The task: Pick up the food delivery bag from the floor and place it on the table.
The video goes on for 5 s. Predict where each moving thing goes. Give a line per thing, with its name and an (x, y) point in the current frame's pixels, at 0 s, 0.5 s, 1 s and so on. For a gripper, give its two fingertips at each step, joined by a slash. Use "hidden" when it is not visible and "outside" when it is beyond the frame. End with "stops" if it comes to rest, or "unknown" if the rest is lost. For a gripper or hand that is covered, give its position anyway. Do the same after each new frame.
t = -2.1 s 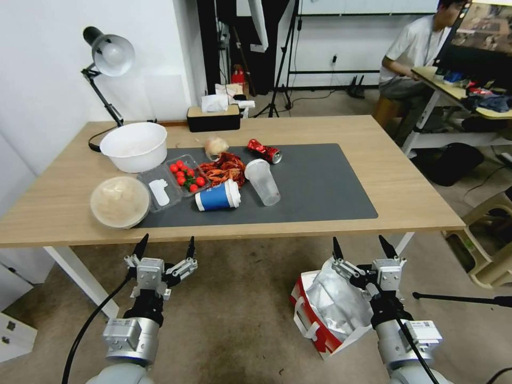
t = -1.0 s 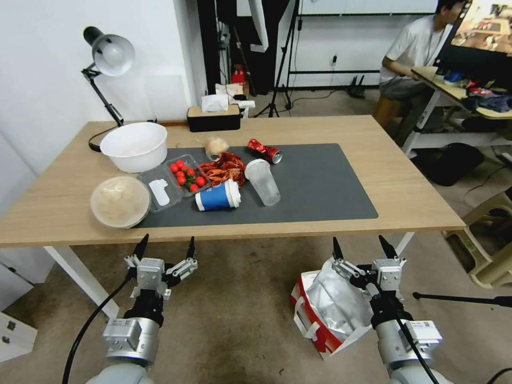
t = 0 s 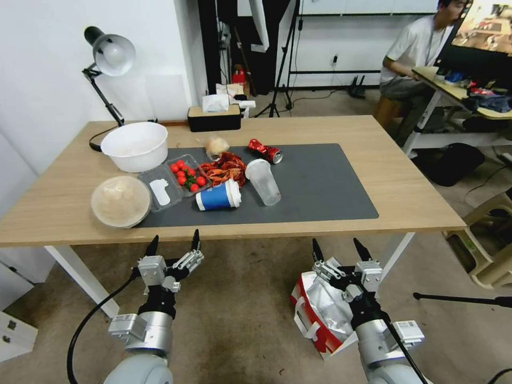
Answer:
red and white delivery bag: (336, 308) (336, 308) (336, 308) (336, 308) (337, 306) (338, 304) (339, 303) (340, 300) (342, 298) (343, 297) (345, 295)
robot's left gripper: (160, 236)/(198, 230) (154, 236)/(193, 230) (148, 239)/(187, 232) (152, 244)/(189, 236) stops

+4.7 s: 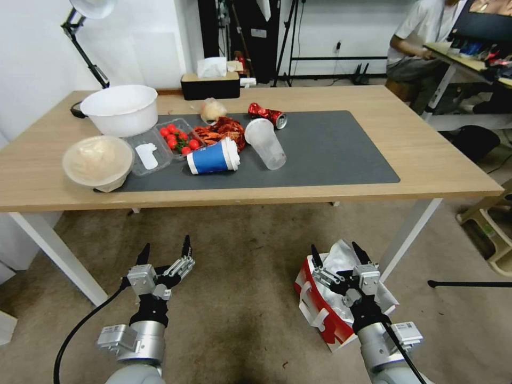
red and white delivery bag: (344, 296) (346, 294) (347, 291) (348, 290) (350, 286) (353, 284) (354, 281) (356, 278) (358, 276) (360, 273) (362, 271)

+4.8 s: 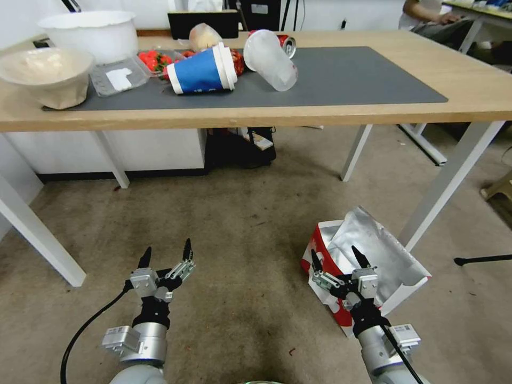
red and white delivery bag: (362, 271) (363, 269) (364, 268) (364, 269) (364, 269) (364, 269) (364, 270) (363, 270) (360, 268) (353, 284) (345, 305)
robot's left gripper: (152, 247)/(189, 239) (152, 248)/(189, 239) (151, 245)/(189, 239) (157, 244)/(195, 240) (160, 245)/(198, 240) (161, 245)/(198, 241) (155, 246)/(193, 241) (154, 247)/(192, 241) (147, 244)/(185, 237) (143, 238)/(181, 230) (138, 235)/(177, 227)
robot's right gripper: (352, 247)/(313, 251) (352, 248)/(313, 251) (359, 234)/(320, 240) (387, 197)/(352, 208) (399, 189)/(368, 200) (379, 205)/(354, 218) (368, 213)/(351, 223) (359, 218)/(355, 220) (352, 218)/(352, 218) (336, 207)/(336, 208) (327, 218)/(327, 218)

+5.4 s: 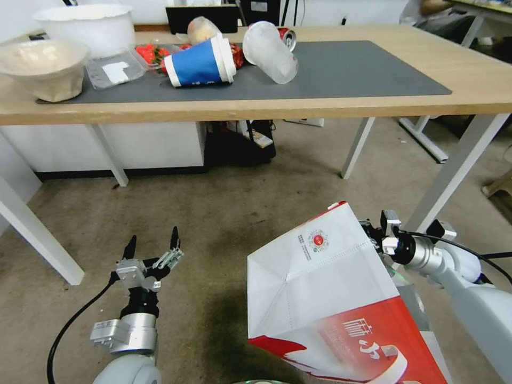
red and white delivery bag: (340, 310) (334, 315) (333, 318) (333, 320) (333, 320) (333, 321) (333, 322) stops
robot's right gripper: (324, 223)/(324, 224) (317, 232)/(317, 232) (316, 235)/(316, 235) (316, 237)/(316, 237) (316, 238)/(316, 239) (315, 239)/(316, 239) stops

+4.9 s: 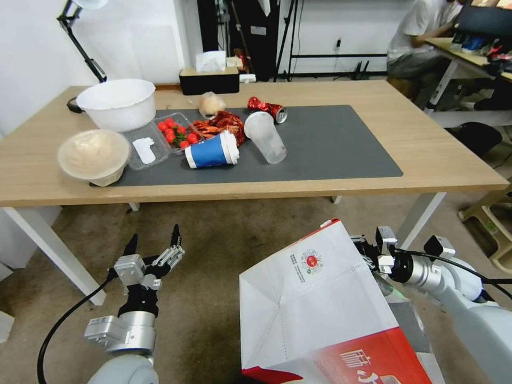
red and white delivery bag: (334, 325) (334, 326) (335, 327) (336, 329) (336, 330) (337, 330) (337, 330) (337, 330) (347, 315) (362, 234) (377, 151)
robot's right gripper: (316, 242)/(316, 243) (316, 244)/(316, 244) (317, 245)/(317, 245) (317, 247)/(317, 247) (317, 247)/(317, 248) (317, 247)/(317, 248) (318, 247)/(318, 247) (318, 247)/(318, 247) (326, 239)/(326, 239) (384, 147)/(384, 147) (435, 50)/(435, 50)

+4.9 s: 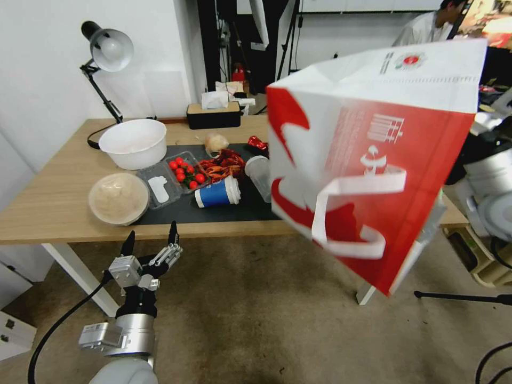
red and white delivery bag: (374, 156) (386, 132) (387, 154) (389, 147) (386, 142) (374, 136) (366, 135) (361, 134) stops
robot's left gripper: (136, 231)/(175, 221) (136, 232)/(175, 222) (137, 232)/(176, 223) (138, 234)/(177, 225) (138, 233)/(177, 224) (137, 232)/(176, 223) (135, 231)/(175, 222) (131, 226)/(172, 217) (125, 229)/(168, 221) (141, 237)/(182, 235) (151, 248)/(189, 249)
robot's right gripper: (429, 56)/(429, 56) (456, 53)/(456, 53) (443, 86)/(443, 85) (440, 89)/(440, 89) (435, 91)/(435, 91) (441, 86)/(428, 80) (446, 94)/(416, 82) (428, 114)/(390, 113) (392, 148)/(355, 158) (402, 217)/(363, 221) (399, 239)/(361, 239)

